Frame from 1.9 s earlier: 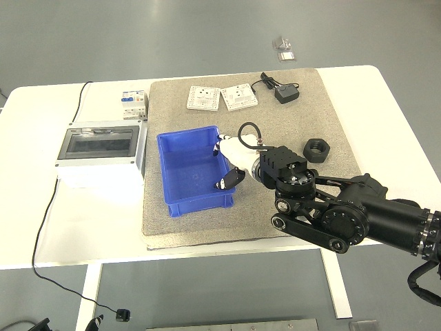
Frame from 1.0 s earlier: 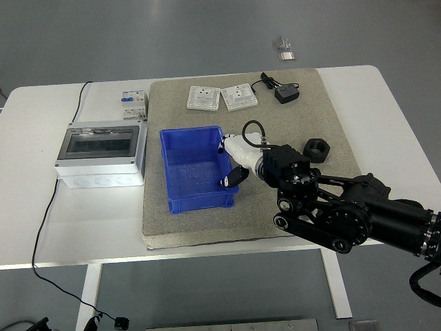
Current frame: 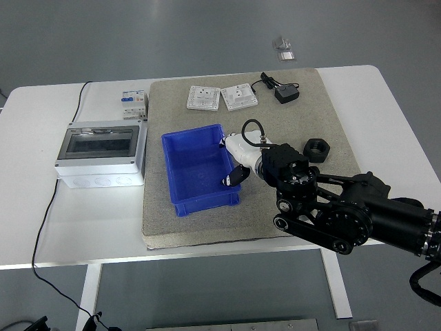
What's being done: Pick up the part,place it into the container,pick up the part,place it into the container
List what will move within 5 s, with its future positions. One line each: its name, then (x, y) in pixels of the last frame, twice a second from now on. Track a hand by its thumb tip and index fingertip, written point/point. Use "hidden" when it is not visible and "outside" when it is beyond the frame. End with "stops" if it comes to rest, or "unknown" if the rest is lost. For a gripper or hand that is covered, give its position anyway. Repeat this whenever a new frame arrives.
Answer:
blue plastic bin: (200, 170) (199, 169) (203, 167) (208, 165) stops
large black hex nut: (316, 150) (316, 150) (316, 150) (316, 150) (316, 150) hidden (316, 150) (316, 150) (316, 150) (300, 145) (227, 122)
right robot hand: (223, 183)/(221, 147) (221, 182)/(220, 147) (224, 182)/(225, 151) (227, 183)/(231, 156) (225, 178)/(230, 150) (220, 159)/(227, 132) (292, 164)/(294, 127) (319, 169)/(318, 126) (316, 167)/(312, 137) (305, 159)/(297, 131) (234, 139)/(225, 105)

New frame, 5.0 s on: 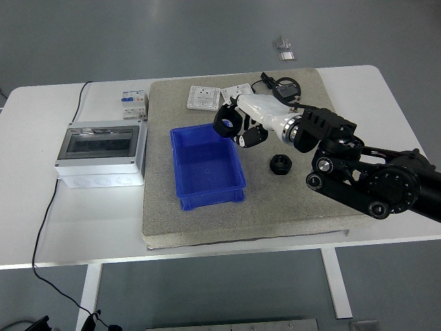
large black hex nut: (227, 122) (203, 163) (227, 183) stops
small black hex nut: (280, 164) hidden (280, 164) (280, 164) (280, 164) (278, 157) (229, 126) (227, 152) (196, 185) stops
right robot hand: (234, 139)/(225, 105) (209, 168)/(194, 139) (227, 146)/(219, 105) (273, 166)/(272, 132) (278, 179)/(281, 150) (280, 170)/(278, 146) (234, 141)/(227, 112) (232, 162)/(229, 134) (215, 164)/(222, 136) (246, 115)/(257, 91) (296, 105)/(302, 81)
left robot hand: (99, 311)/(48, 317) (99, 310)/(47, 316) (100, 311)/(48, 317) (101, 312)/(49, 318) (101, 311)/(49, 317) (100, 312)/(49, 318) (99, 312)/(48, 319) (98, 311)/(48, 318) (98, 310)/(49, 317) (98, 312)/(52, 318) (96, 318)/(59, 320)

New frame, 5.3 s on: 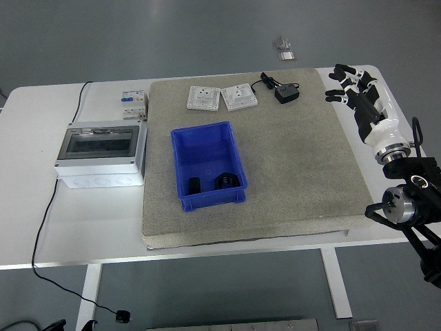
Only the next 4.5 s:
right robot hand: (326, 99)/(329, 75) (329, 123)/(333, 102) (341, 121)/(345, 100) (335, 120)/(339, 98) (316, 123)/(318, 101) (307, 130)/(307, 108) (315, 130)/(316, 109) (318, 131)/(320, 110) stops
left robot hand: (95, 321)/(64, 321) (99, 318)/(65, 318) (100, 311)/(65, 310) (99, 310)/(65, 309) (99, 312)/(68, 311) (101, 311)/(68, 309) (93, 322)/(59, 316) (86, 330)/(49, 320) outside (92, 314)/(60, 321)

